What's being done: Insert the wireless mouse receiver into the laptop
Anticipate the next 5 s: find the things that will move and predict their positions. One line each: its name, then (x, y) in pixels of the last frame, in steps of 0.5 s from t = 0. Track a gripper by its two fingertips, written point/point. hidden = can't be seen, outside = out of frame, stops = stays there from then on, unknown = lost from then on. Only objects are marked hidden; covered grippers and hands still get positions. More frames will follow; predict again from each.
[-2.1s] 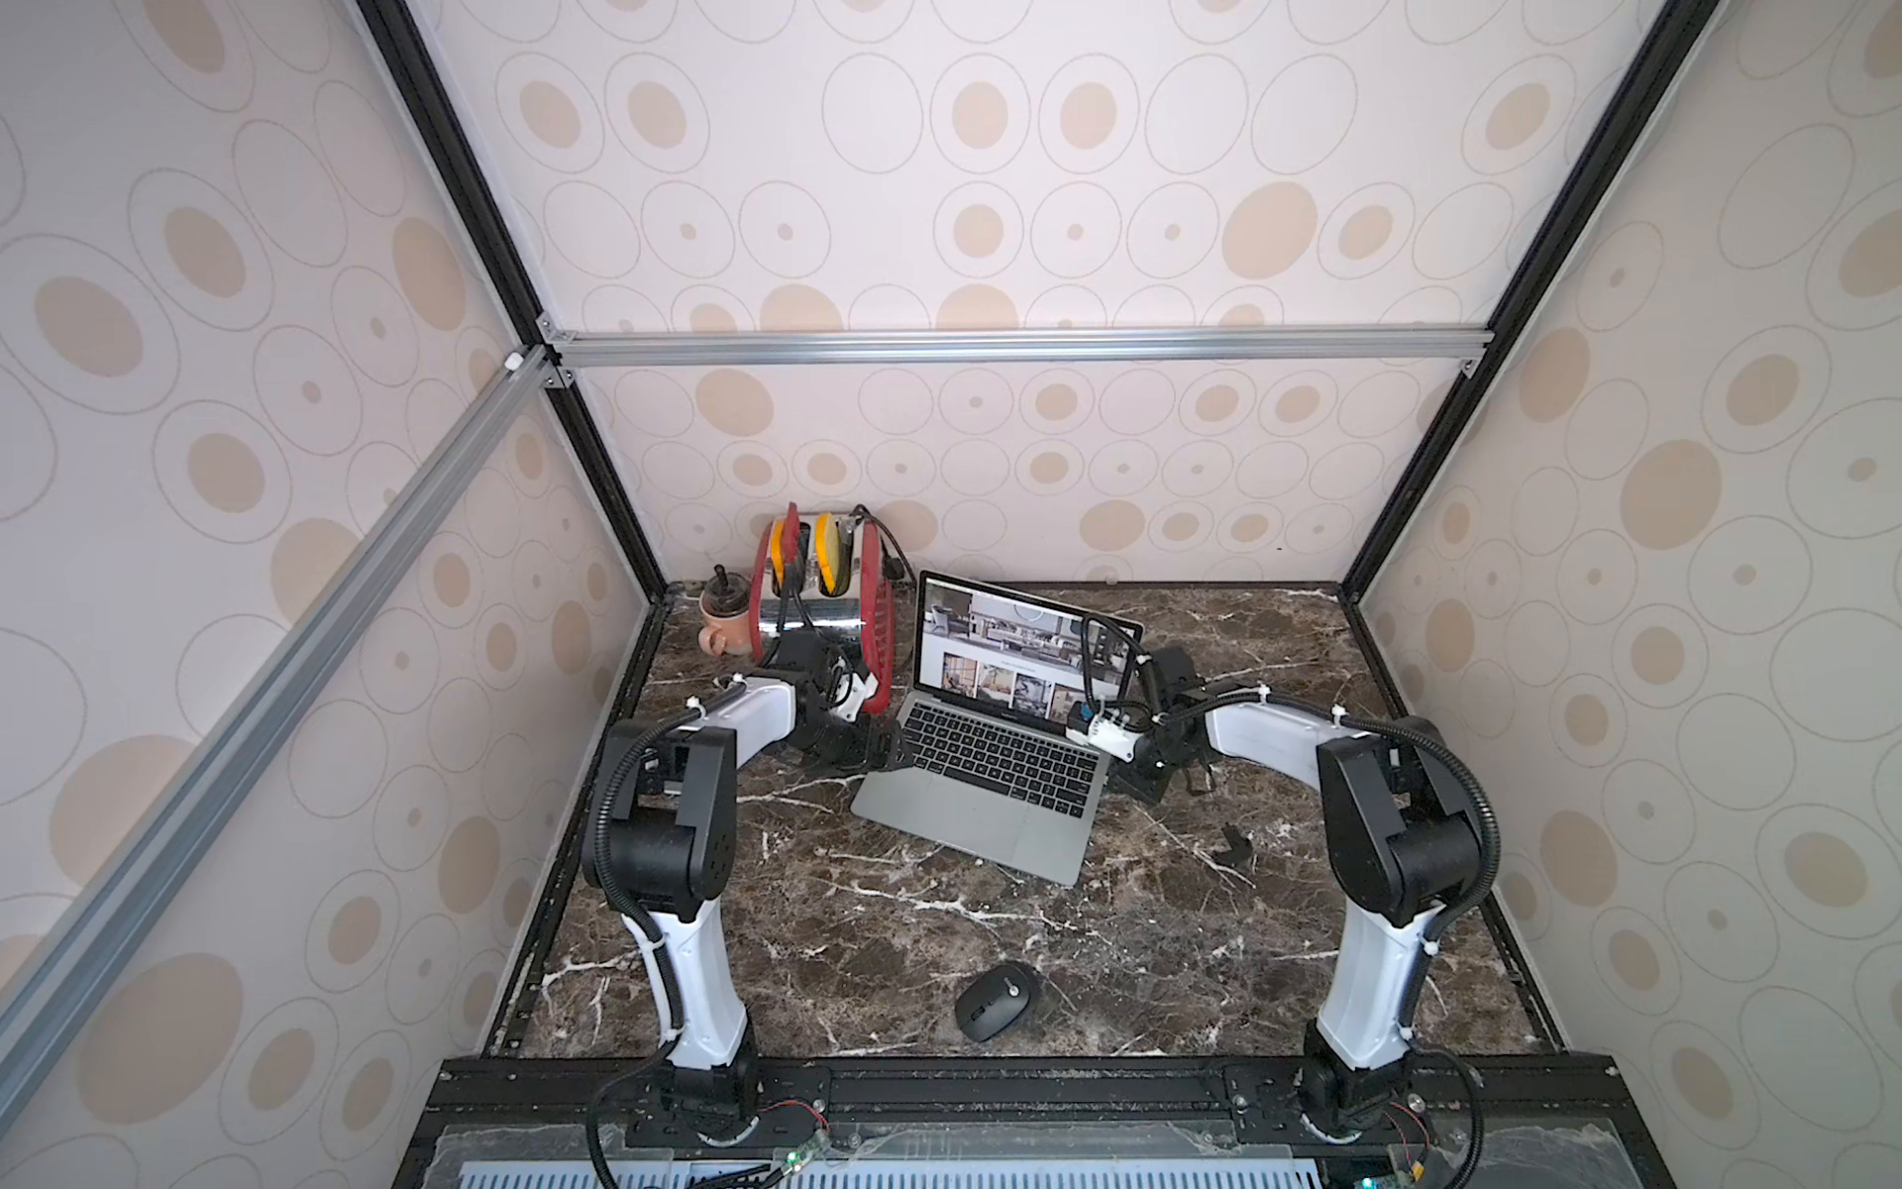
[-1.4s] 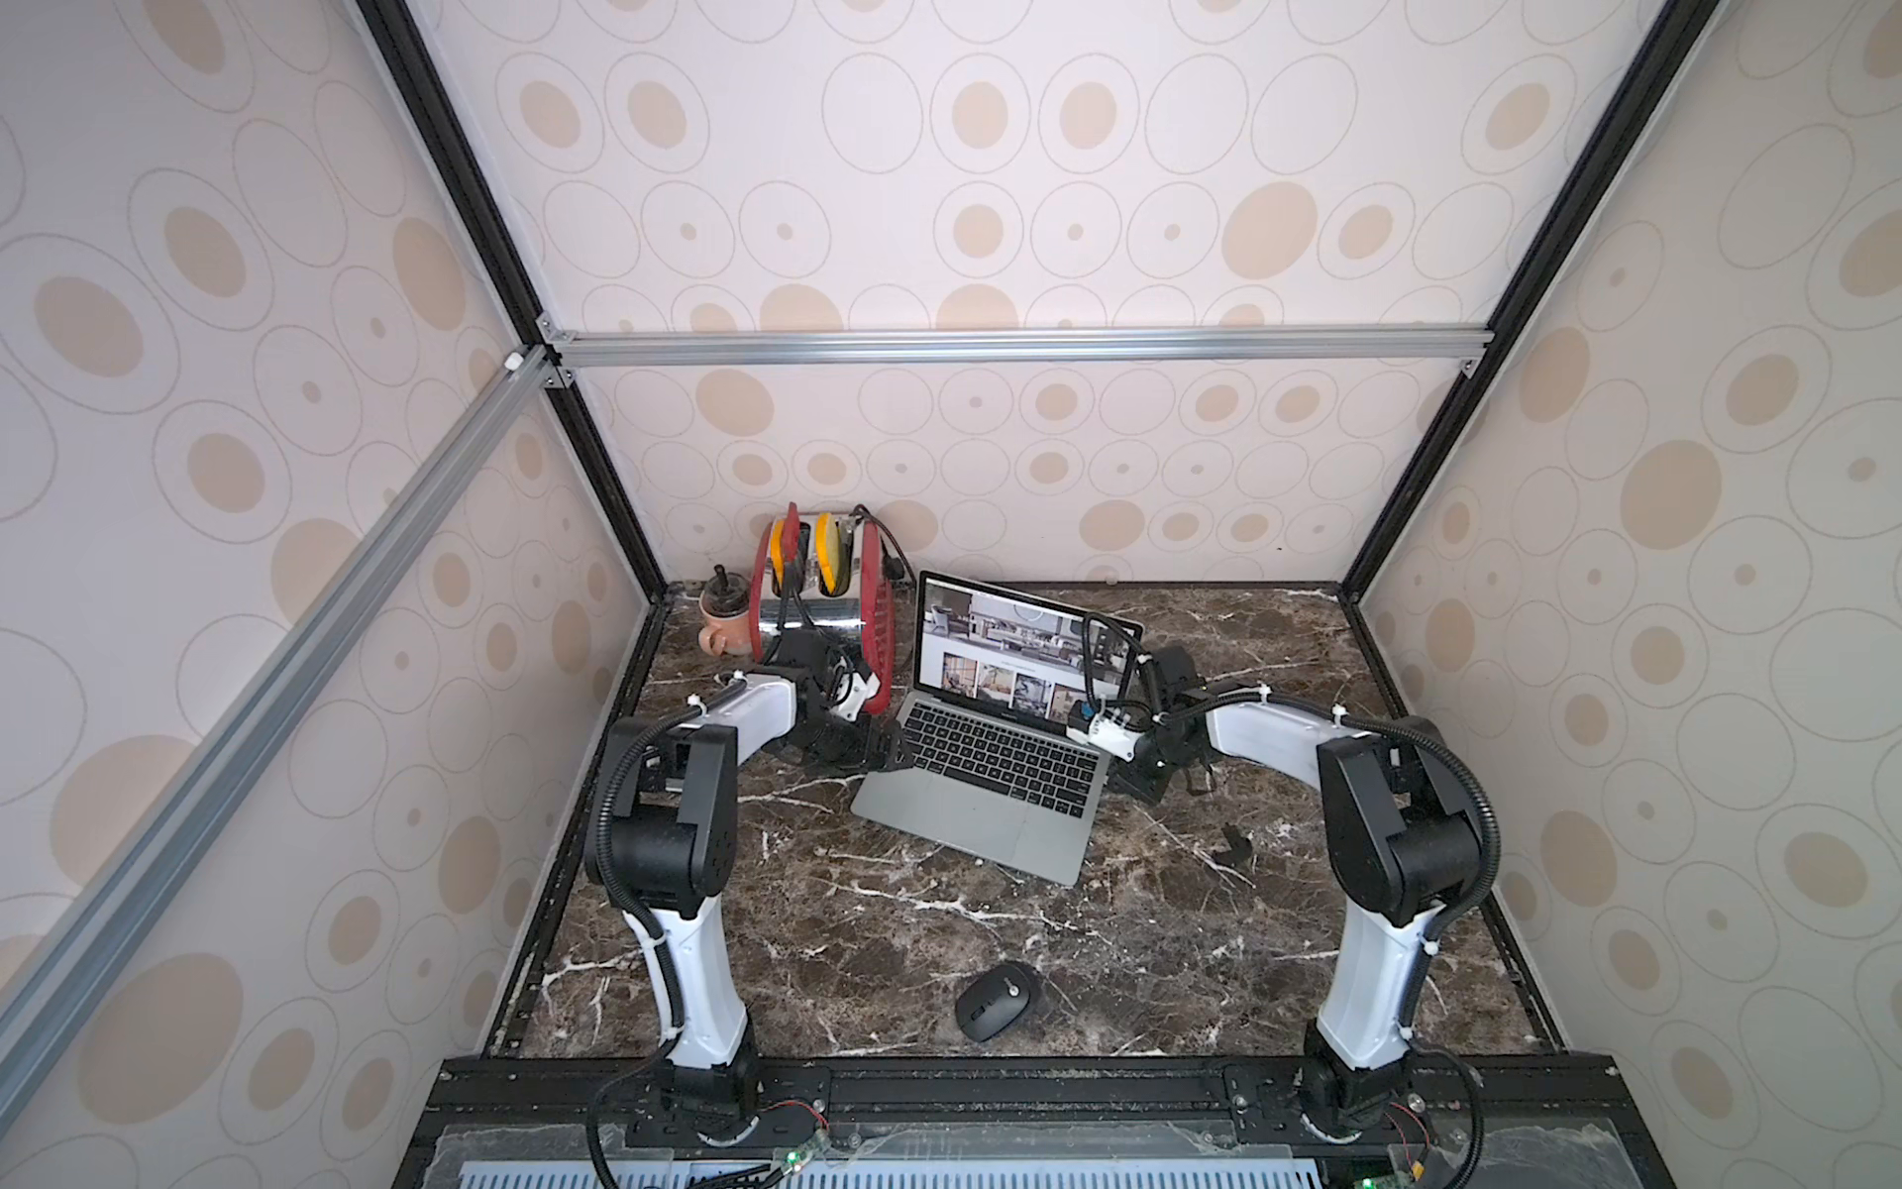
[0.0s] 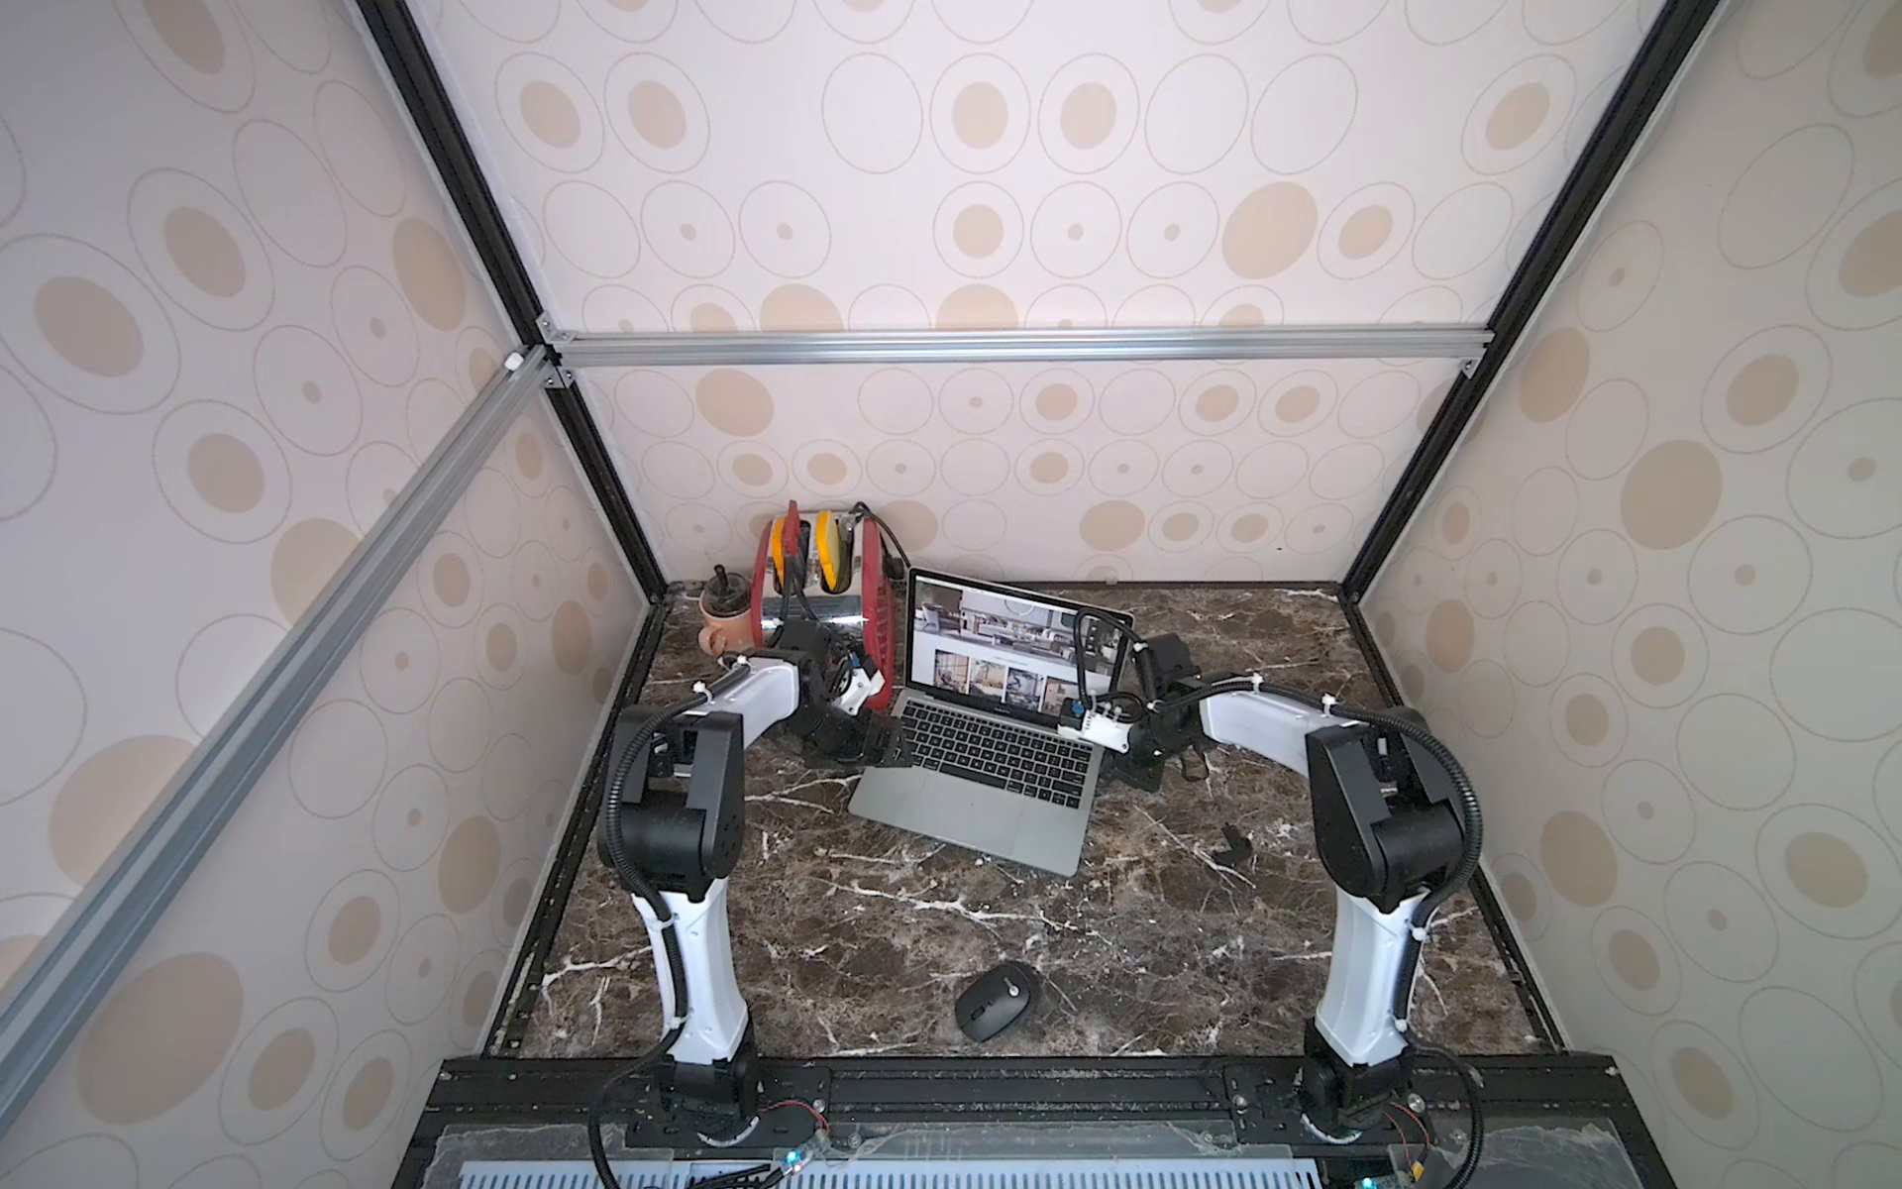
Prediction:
robot's left gripper: (858, 767)/(908, 760) (858, 766)/(908, 760) (858, 766)/(909, 759) (861, 765)/(911, 756) (861, 765)/(911, 756) (861, 765)/(911, 757) (861, 765)/(911, 756) (846, 770)/(901, 760) (905, 815)/(969, 836) (930, 856)/(992, 882) (944, 859)/(1004, 885)
robot's right gripper: (1101, 773)/(1103, 768) (1098, 783)/(1105, 767) (1105, 784)/(1114, 764) (1132, 788)/(1132, 788) (1120, 775)/(1120, 775) (1111, 773)/(1111, 773) (1106, 768)/(1106, 768) (1112, 748)/(1123, 731) (1186, 830)/(1222, 824) (1243, 834)/(1284, 854) (1224, 820)/(1259, 837)

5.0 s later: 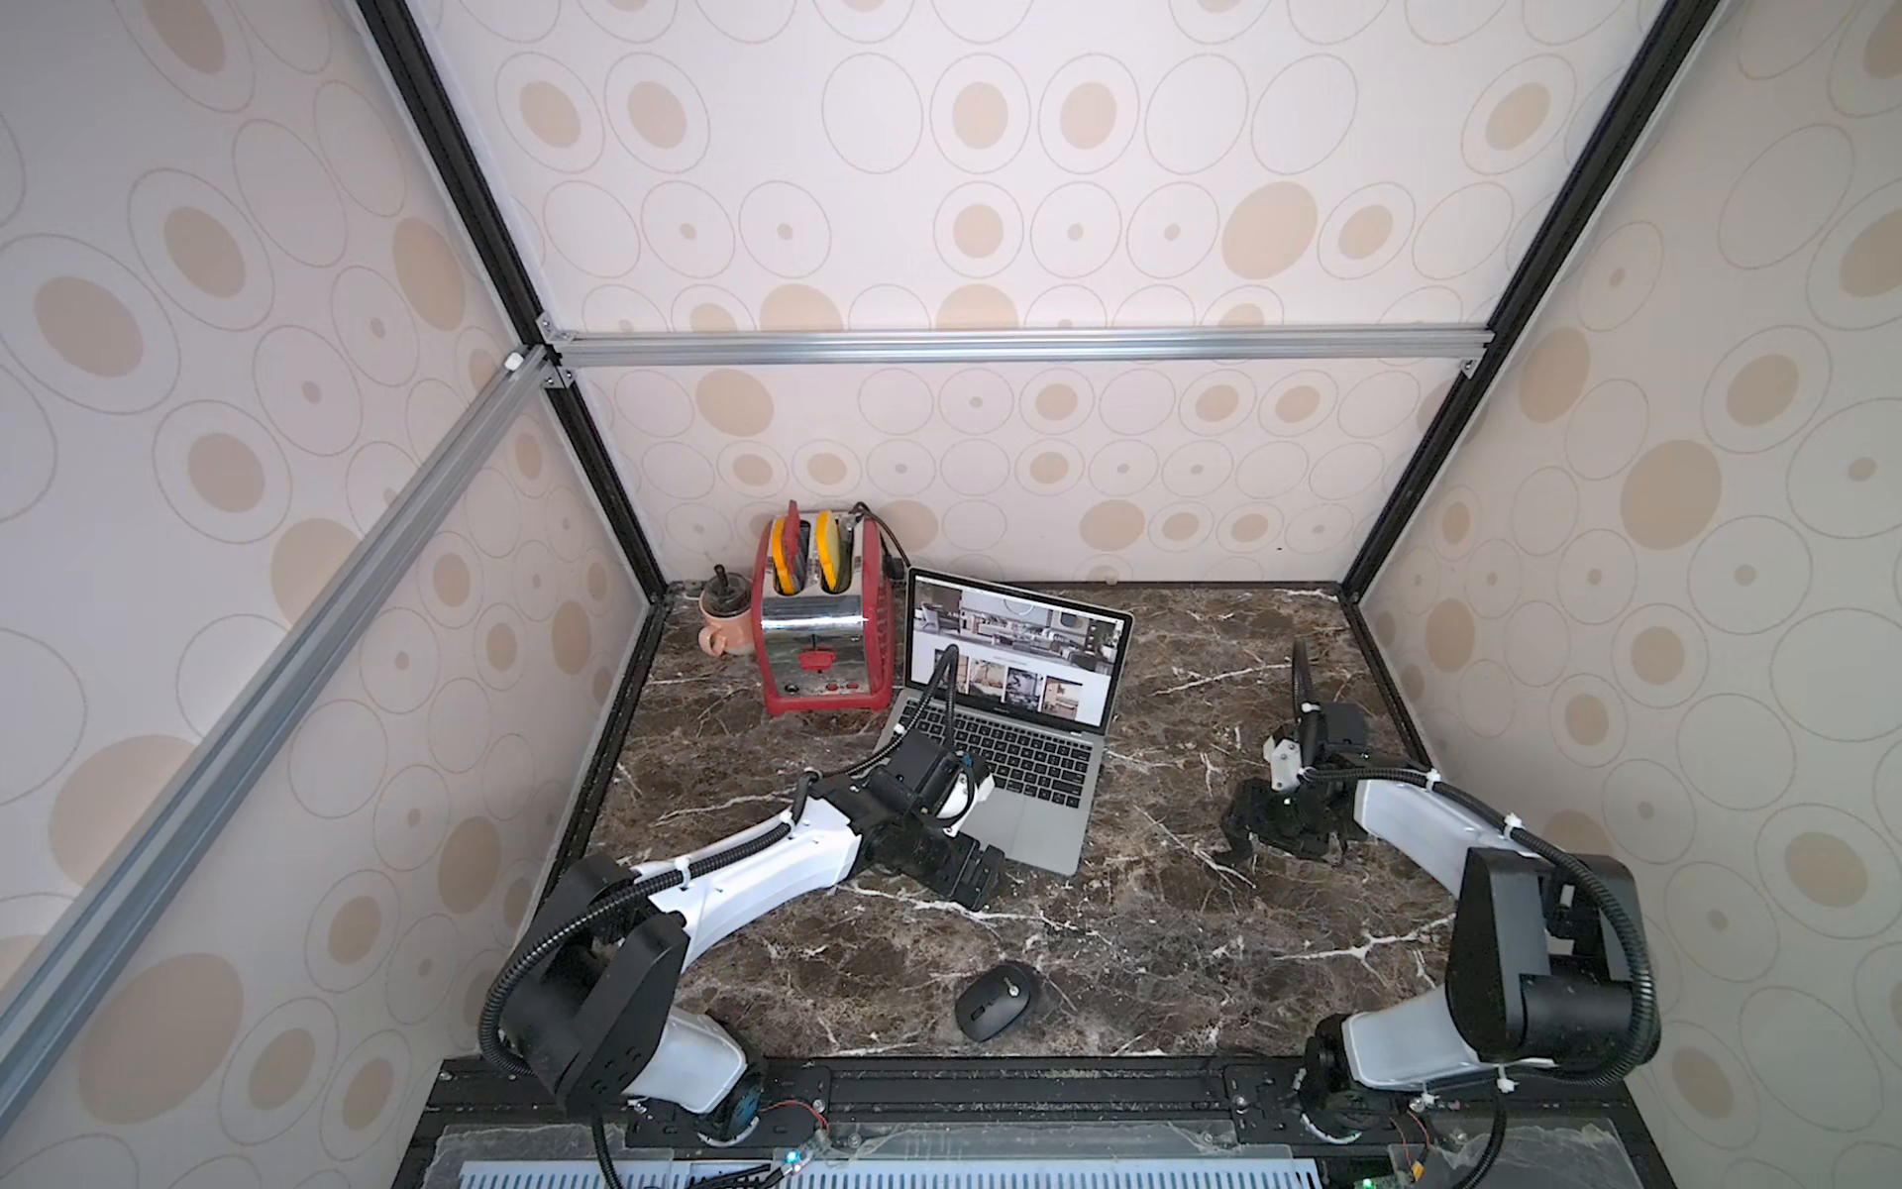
robot's right gripper: (1224, 820)/(1259, 837) (1217, 834)/(1248, 850) (1206, 836)/(1236, 852) (1216, 815)/(1250, 830) (1216, 830)/(1252, 845) (1200, 842)/(1234, 855) (1182, 847)/(1214, 859) (1179, 828)/(1207, 828) (1191, 845)/(1216, 839) (1194, 850)/(1213, 845) (1207, 845)/(1215, 843)

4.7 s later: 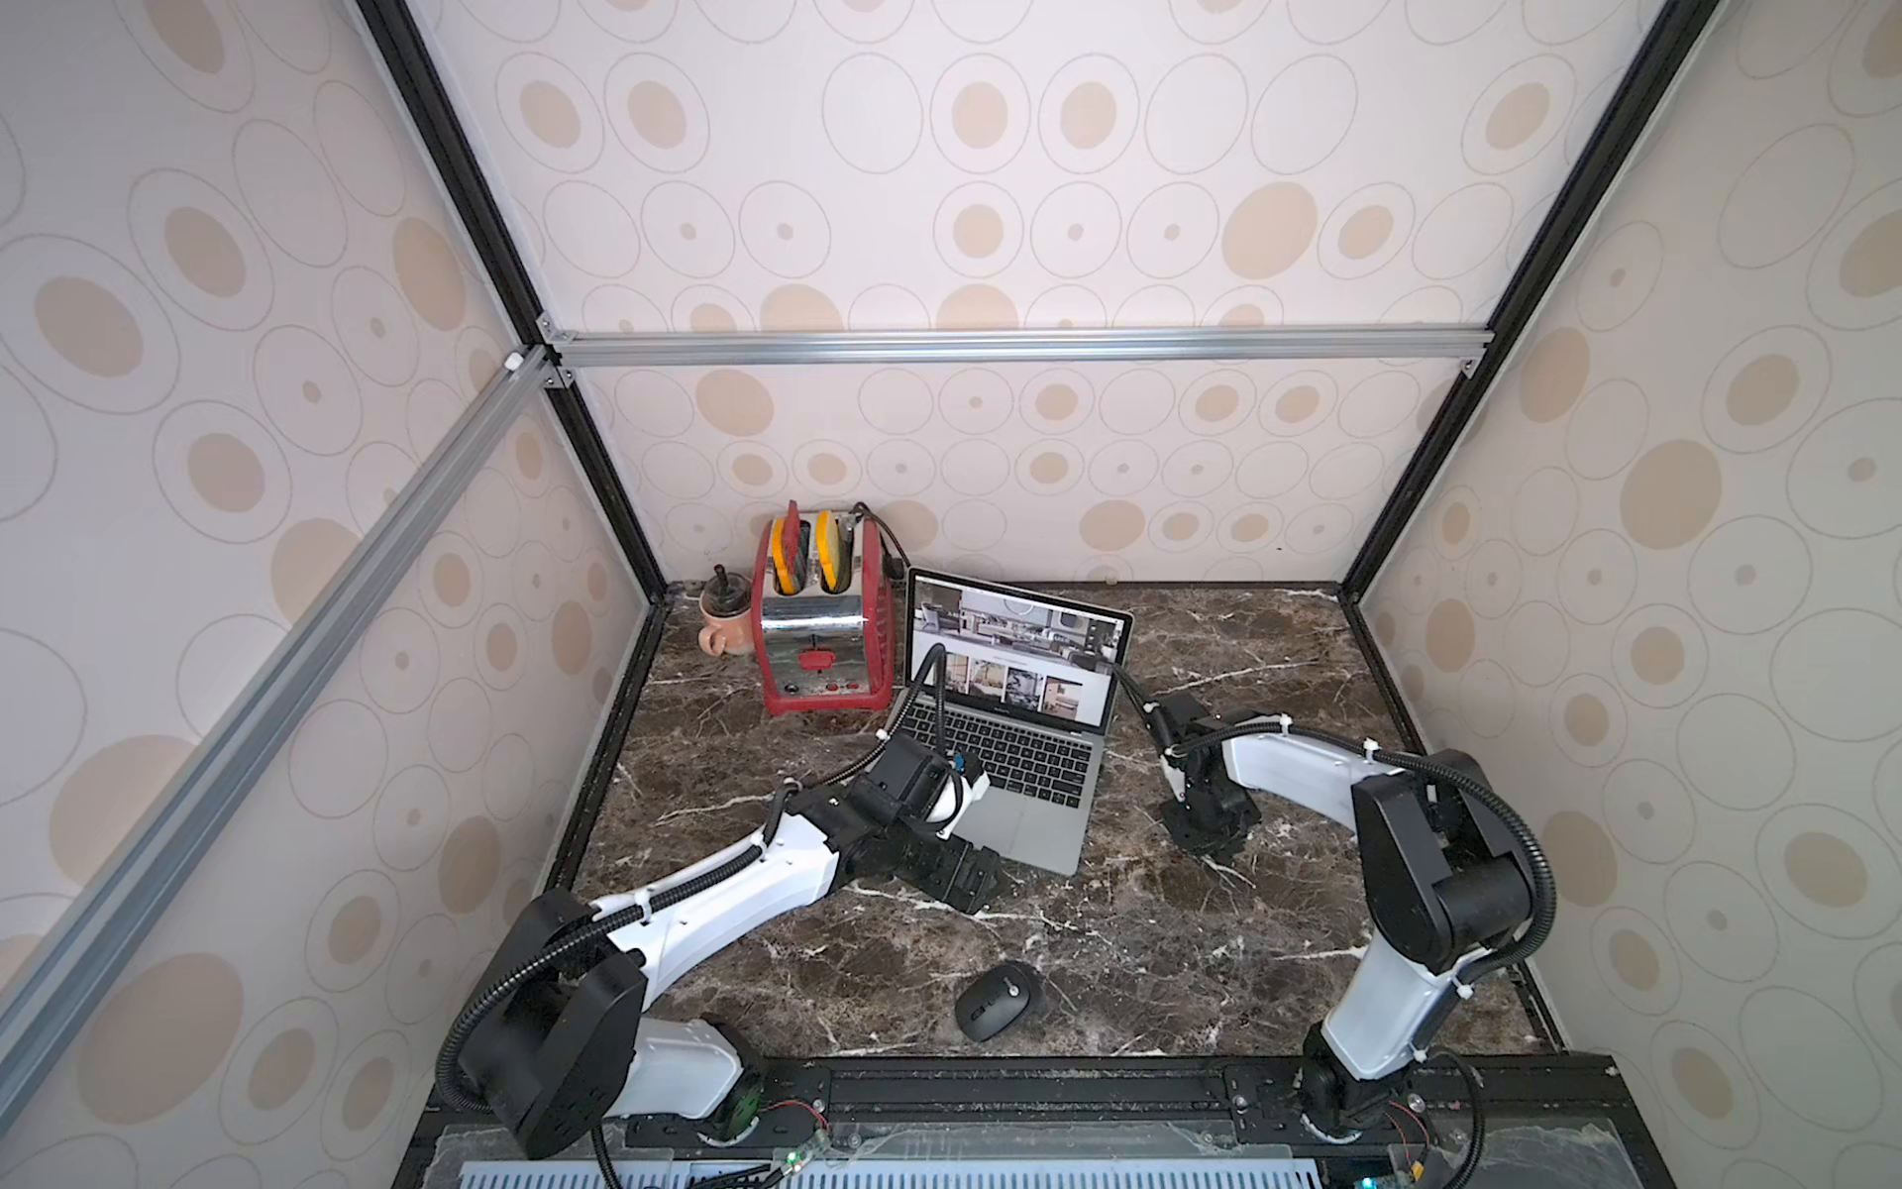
black wireless mouse: (999, 999) (999, 999) (999, 999) hidden hidden (996, 932) (1009, 905) (1013, 900) (1012, 898) (1007, 901) (1002, 886)
robot's left gripper: (944, 858)/(1003, 884) (943, 856)/(1003, 883) (964, 892)/(1021, 941) (994, 960)/(1039, 1036) (1001, 967)/(1029, 1013) (994, 887)/(1026, 918) (1028, 871)/(1037, 884) (1032, 883)/(1031, 895) (1034, 877)/(1032, 888) (1031, 884)/(1029, 895) (997, 832)/(1023, 876)
robot's right gripper: (1199, 847)/(1213, 843) (1206, 846)/(1218, 843) (1183, 816)/(1220, 810) (1171, 805)/(1213, 800) (1174, 808)/(1218, 804) (1148, 808)/(1171, 796) (1081, 890)/(1081, 835) (1055, 921)/(1036, 849) (1037, 930)/(1012, 874) (1024, 915)/(1008, 883) (1013, 897)/(1005, 872)

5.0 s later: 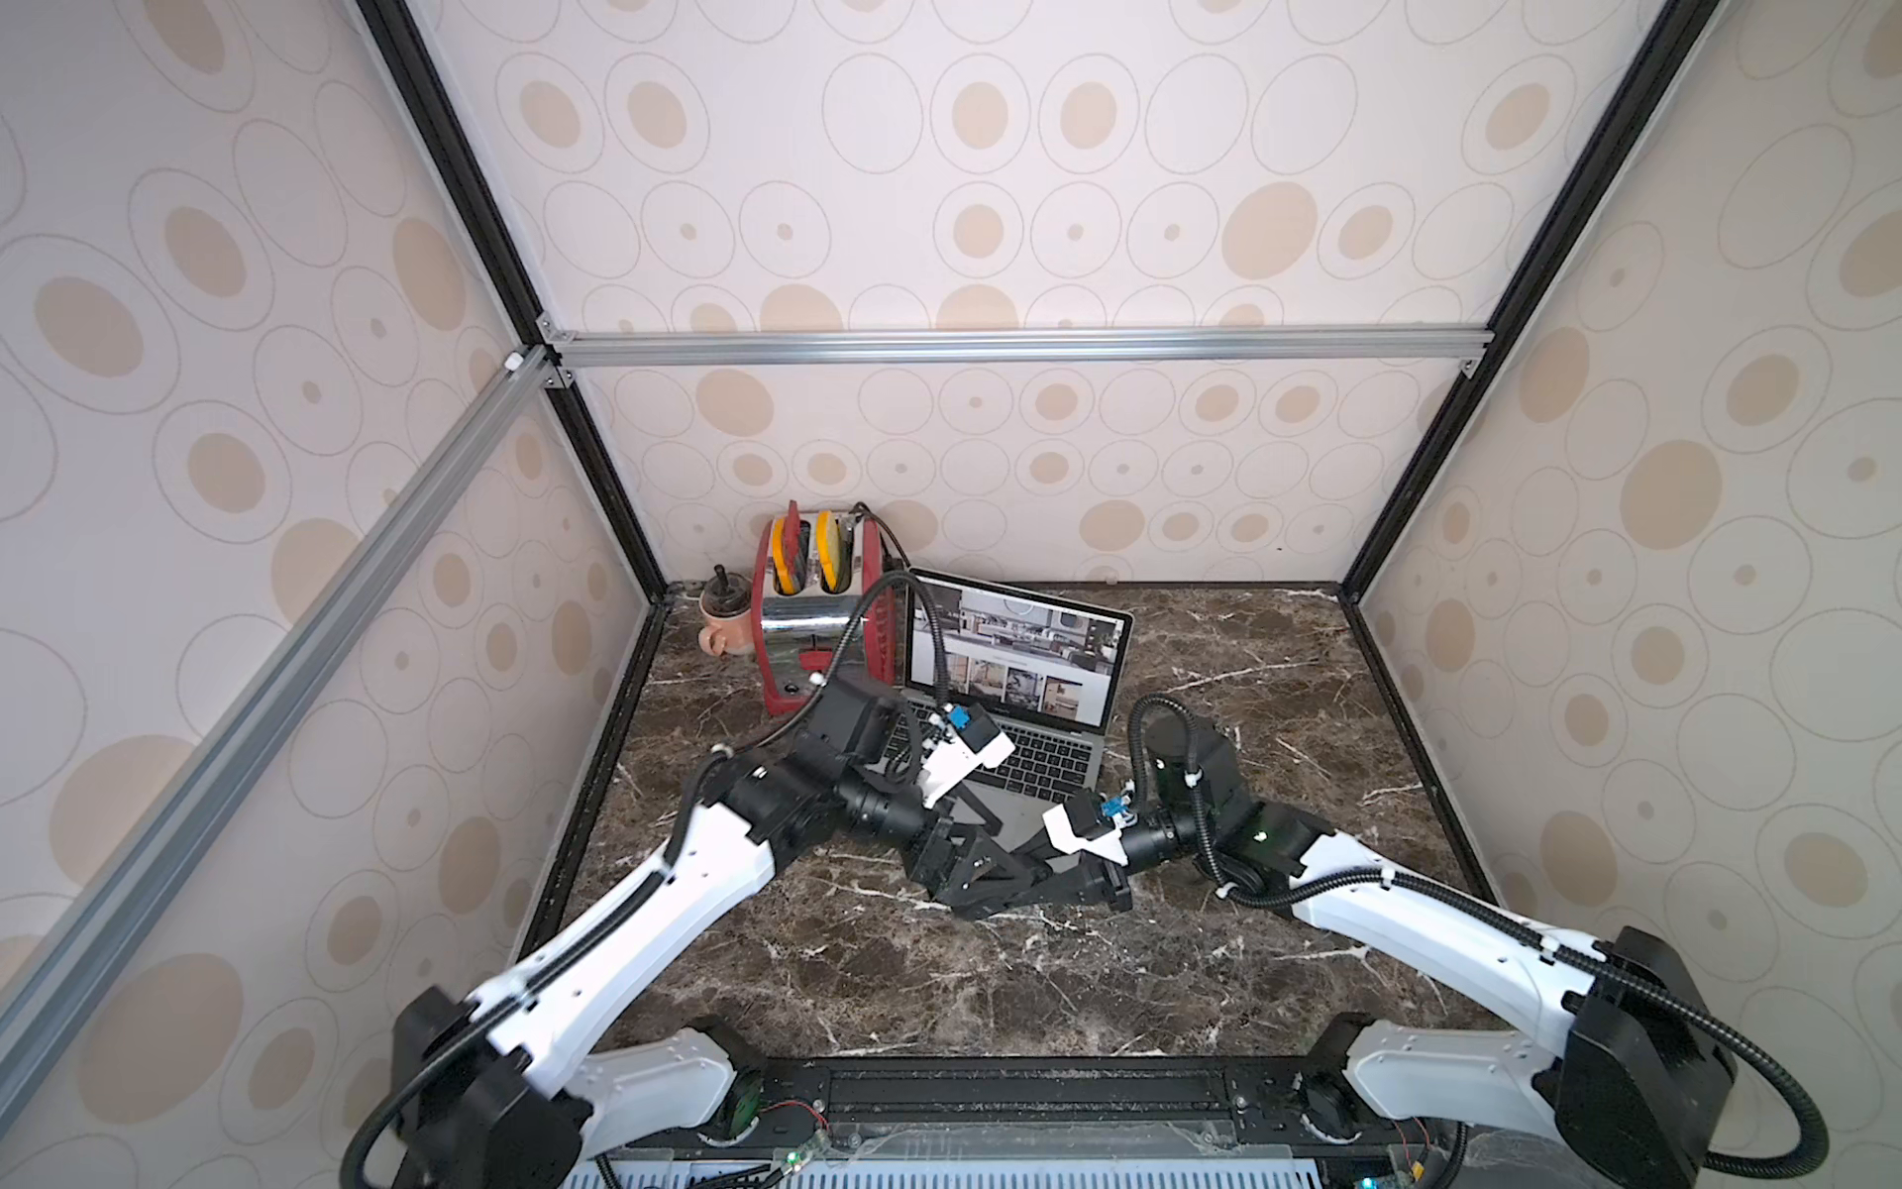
black wireless mouse: (1002, 886) (1034, 856) (1037, 849) (1037, 842) (1037, 841) (1032, 846) (1029, 857) stops
black mouse battery cover: hidden hidden hidden hidden hidden (1227, 844) hidden hidden hidden (1211, 832) (1169, 803)
robot's left gripper: (997, 832)/(1023, 876) (958, 820)/(1004, 898) (1001, 817)/(1037, 902) (1017, 825)/(1046, 908) (1020, 835)/(1041, 896) (1019, 839)/(1037, 889) (1016, 854)/(1034, 904) stops
robot's right gripper: (1013, 897)/(1005, 872) (1039, 856)/(1047, 856) (1040, 844)/(1049, 849) (1038, 844)/(1047, 847) (1033, 852)/(1042, 854) (1035, 850)/(1051, 852) (1191, 834)/(1220, 835) (1204, 850)/(1230, 846) (1205, 850)/(1224, 847) (1215, 845)/(1223, 843) (1214, 820)/(1216, 820)

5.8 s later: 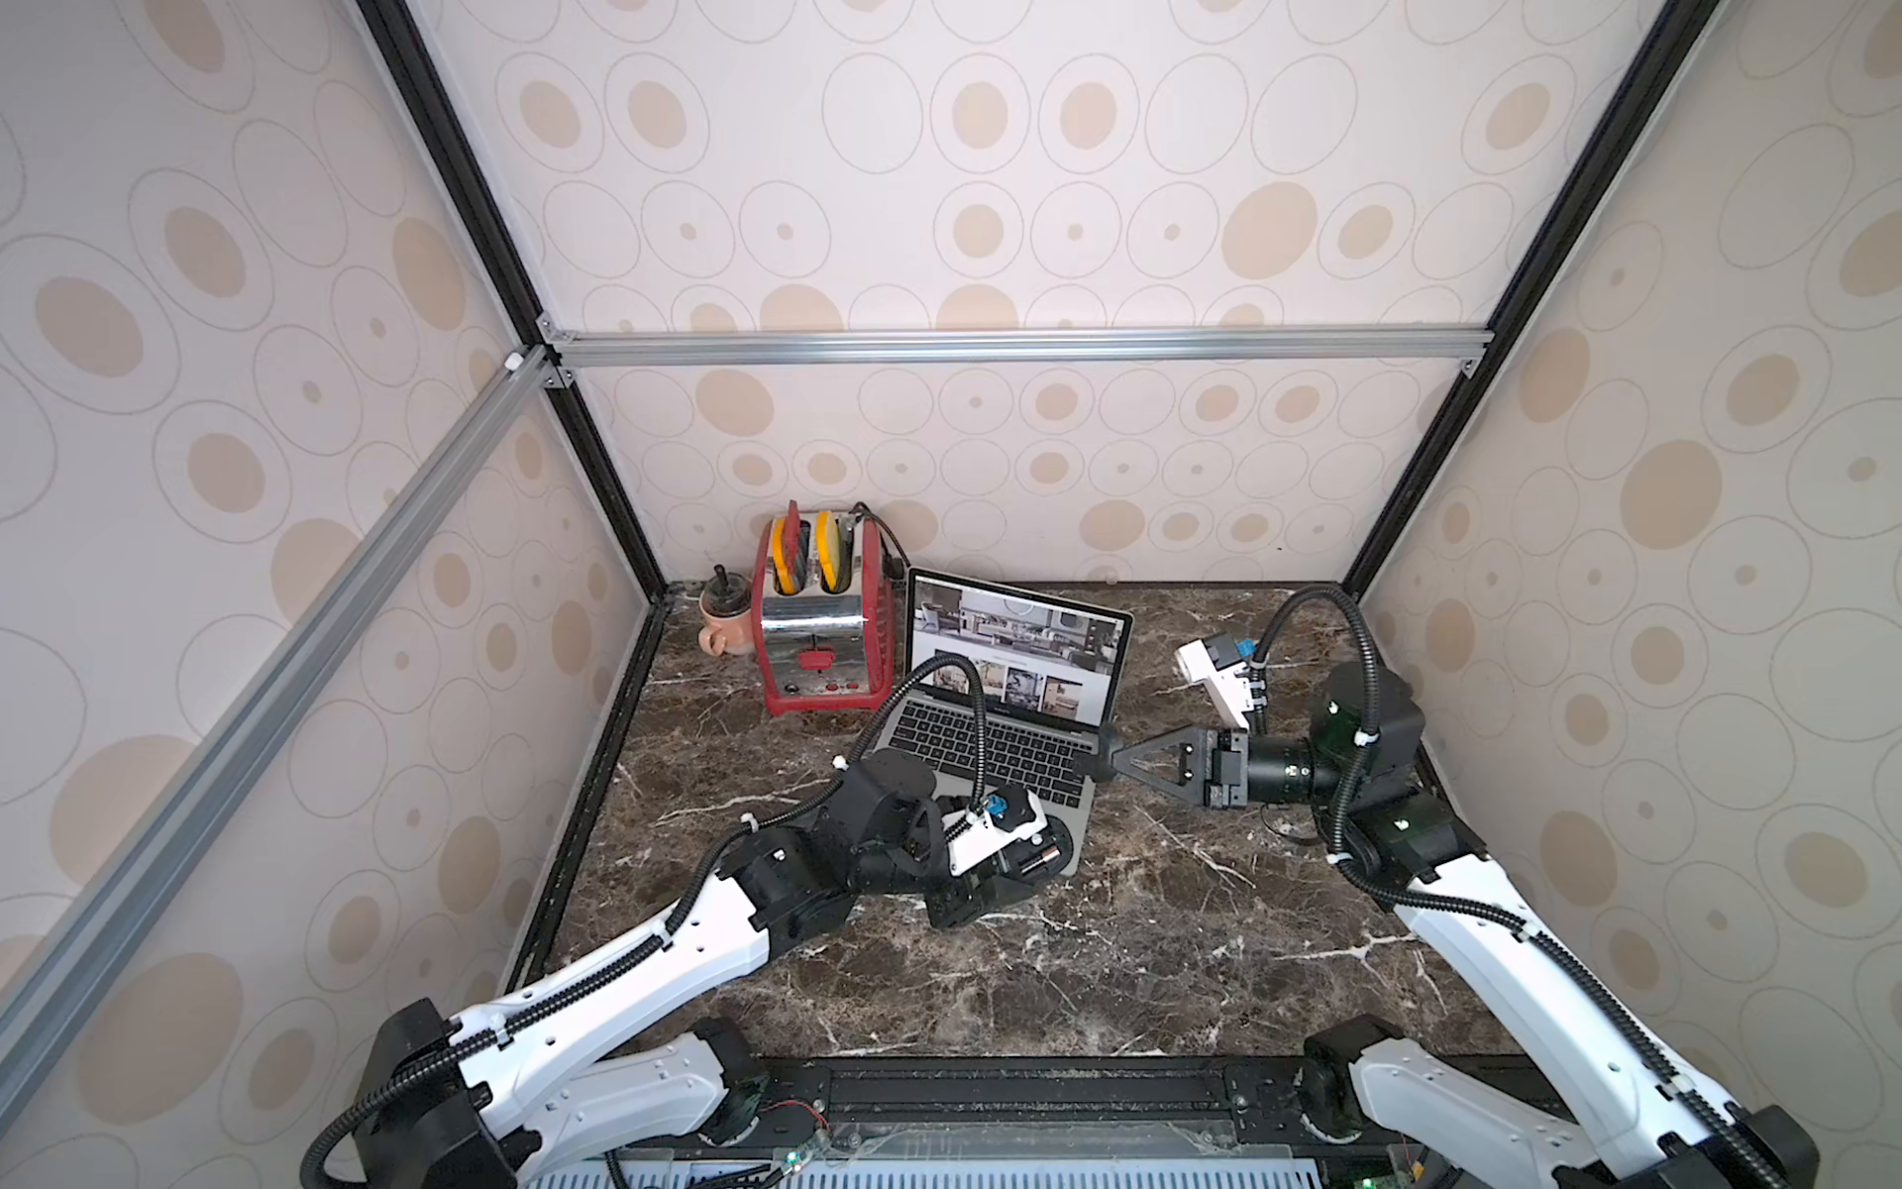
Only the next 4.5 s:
black wireless mouse: (1028, 853) (1025, 829) (1021, 818) (1015, 820) (1012, 822) stops
black mouse battery cover: (1103, 755) (1068, 794) (1047, 807) (1039, 812) (1035, 816) (1029, 816) stops
robot's left gripper: (1014, 838)/(1030, 887) (1005, 805)/(1022, 858) (998, 798)/(1015, 853) stops
robot's right gripper: (1114, 761)/(1114, 761) (1083, 798)/(1083, 798) (1068, 817)/(1068, 817) (1063, 815)/(1063, 815) (1060, 818)/(1060, 818) (1055, 813)/(1055, 813) (1041, 815)/(1041, 815) (1037, 814)/(1037, 815) (1035, 800)/(1038, 803) (1036, 793)/(1041, 798)

